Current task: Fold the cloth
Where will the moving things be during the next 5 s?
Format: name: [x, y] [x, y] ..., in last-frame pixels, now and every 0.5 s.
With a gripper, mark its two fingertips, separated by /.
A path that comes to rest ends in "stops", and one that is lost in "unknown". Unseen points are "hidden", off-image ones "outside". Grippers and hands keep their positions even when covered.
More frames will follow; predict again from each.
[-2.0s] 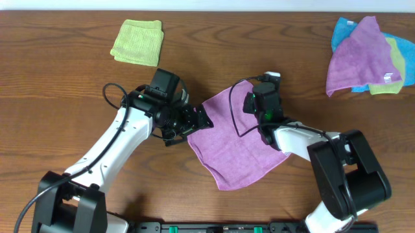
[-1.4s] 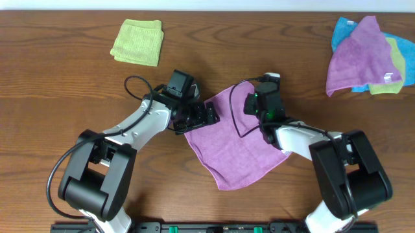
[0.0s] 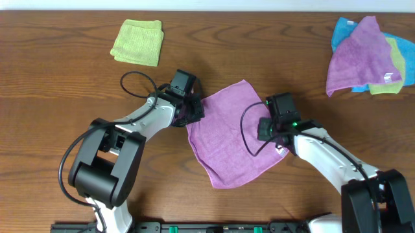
purple cloth: [235, 133] [228, 128] [228, 125] [226, 123] [224, 122] [222, 123] stops
robot's left gripper: [197, 116]/[199, 115] [188, 105]/[191, 104] [188, 93]/[191, 92] [202, 88]/[206, 87] [194, 81]/[216, 77] [184, 74]/[211, 71] [160, 120]/[191, 118] [174, 169]/[203, 170] [162, 167]/[192, 169] [167, 158]/[196, 161] [175, 152]/[203, 154]
robot's right gripper: [268, 130]/[268, 130] [272, 147]/[272, 147] [270, 150]/[270, 150] [267, 154]/[267, 154] [255, 158]/[255, 158] [247, 152]/[247, 152] [243, 139]/[253, 143] [250, 113]/[250, 113] [226, 101]/[226, 101] [217, 108]/[217, 108] [218, 110]/[218, 110]

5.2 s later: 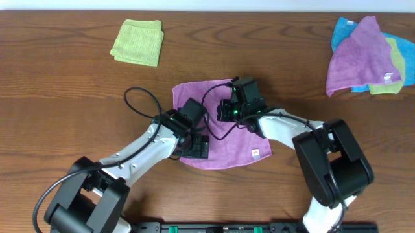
robot's left gripper: [177, 150]/[205, 152] [181, 152]/[209, 154] [196, 158]/[222, 158] [204, 171]/[227, 165] [197, 186]/[220, 175] [196, 153]/[219, 151] [200, 155]/[224, 156] [206, 155]/[229, 156] [224, 164]/[225, 164] [224, 169]/[224, 169] [197, 178]/[197, 178]
robot's right gripper: [217, 110]/[217, 110] [218, 109]/[218, 109] [219, 108]/[219, 108] [220, 106]/[220, 106] [222, 106]/[222, 106] [223, 105]/[223, 105] [223, 105]/[223, 105] [223, 105]/[223, 105] [223, 105]/[223, 105] [225, 104]/[225, 104] [228, 100]/[228, 100]

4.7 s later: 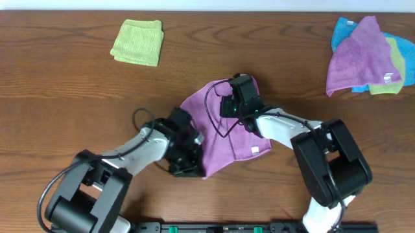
purple cloth: [227, 123] [229, 119] [236, 115] stops
robot's left gripper: [205, 176]/[206, 176] [197, 178]/[197, 178] [190, 144]/[191, 144] [193, 117]/[197, 116] [189, 151]/[194, 150] [199, 155]/[210, 155] [196, 170]/[209, 171] [196, 156]/[209, 156] [200, 152]/[207, 152] [207, 153]/[207, 153] [203, 153]/[203, 152]
robot's right gripper: [226, 102]/[226, 102] [225, 99]/[231, 99] [210, 98]/[236, 97] [232, 134]/[262, 137] [243, 153]/[273, 164] [240, 150]/[270, 161] [242, 151]/[272, 161] [243, 151]/[273, 159] [244, 151]/[275, 158] [245, 150]/[276, 158] [251, 159]/[276, 167]

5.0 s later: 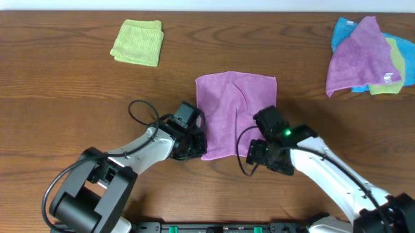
purple cloth: [237, 115] [237, 115] [237, 115] [237, 115] [237, 115] [237, 115] [233, 120] [229, 128] [228, 129] [229, 119] [229, 111]
robot's left gripper: [203, 153]/[203, 152] [201, 152]/[201, 152] [201, 152]/[201, 152] [201, 152]/[201, 152] [201, 152]/[201, 152] [201, 152]/[201, 152] [193, 162]/[194, 162] [191, 164]/[192, 164] [189, 159]/[189, 159] [194, 135]/[195, 135] [192, 119]/[193, 119]
robot's right gripper: [251, 159]/[276, 167] [260, 148]/[273, 159] [254, 145]/[267, 157] [247, 137]/[259, 149] [260, 147]/[271, 158] [272, 151]/[272, 151] [272, 153]/[272, 153] [270, 161]/[270, 161] [273, 159]/[273, 159] [272, 137]/[272, 137] [275, 110]/[275, 110]

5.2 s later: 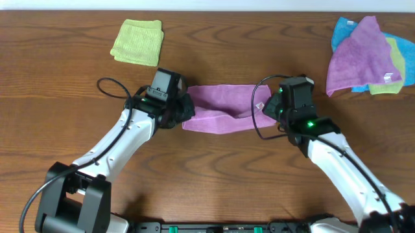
robot's left gripper: [191, 110]/[191, 110] [188, 104]/[189, 104] [187, 96]/[191, 95] [180, 104]/[203, 93] [188, 108]/[210, 94] [194, 111]/[214, 94] [198, 112]/[218, 94] [196, 110]/[216, 92] [196, 91]/[214, 73] [194, 77]/[211, 60] [206, 97]/[225, 79]
robot's right gripper: [275, 101]/[275, 101] [274, 98]/[274, 98] [272, 94]/[272, 95] [261, 82]/[287, 95] [244, 95]/[266, 109] [237, 98]/[259, 108] [235, 115]/[255, 118] [245, 119]/[254, 119] [248, 121]/[252, 121] [245, 117]/[247, 117] [261, 114]/[265, 114]

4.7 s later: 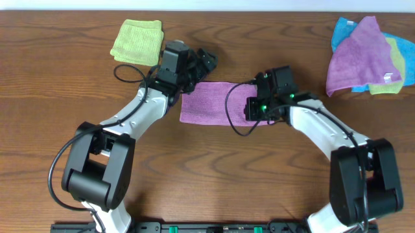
robot's left gripper: [199, 76]/[217, 58] [208, 104]/[228, 87] [198, 106]/[219, 91] [196, 111]/[218, 96] [200, 109]/[221, 94] stops
robot's right gripper: [245, 111]/[245, 111] [264, 105]/[285, 107] [255, 110]/[277, 111] [263, 110]/[268, 110] [262, 108]/[262, 108] [268, 101]/[270, 102] [259, 104]/[279, 105] [258, 105]/[275, 107] [258, 102]/[271, 103] [258, 104]/[258, 104] [264, 109]/[264, 109]

